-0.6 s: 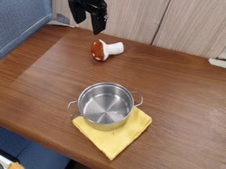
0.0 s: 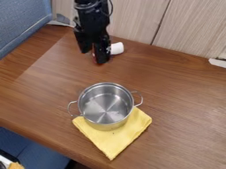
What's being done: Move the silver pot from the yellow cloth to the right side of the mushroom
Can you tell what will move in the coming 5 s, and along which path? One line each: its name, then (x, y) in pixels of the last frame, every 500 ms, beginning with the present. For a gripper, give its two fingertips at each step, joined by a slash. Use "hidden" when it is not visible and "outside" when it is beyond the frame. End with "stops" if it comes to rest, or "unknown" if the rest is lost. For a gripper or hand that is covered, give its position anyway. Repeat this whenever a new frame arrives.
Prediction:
silver pot: (106, 106) (105, 106) (105, 106) (106, 103) (113, 88) (119, 74) (127, 68) (137, 64) (146, 60) (149, 59) (149, 59)
black robot gripper: (84, 53)/(100, 64) (84, 68)/(100, 78) (84, 83)/(100, 92) (85, 93)/(99, 100) (90, 84)/(99, 89) (94, 76)/(100, 78) (103, 70)/(108, 72) (113, 66)/(118, 67) (123, 62)/(128, 62) (122, 53)/(134, 55) (114, 42)/(136, 48)

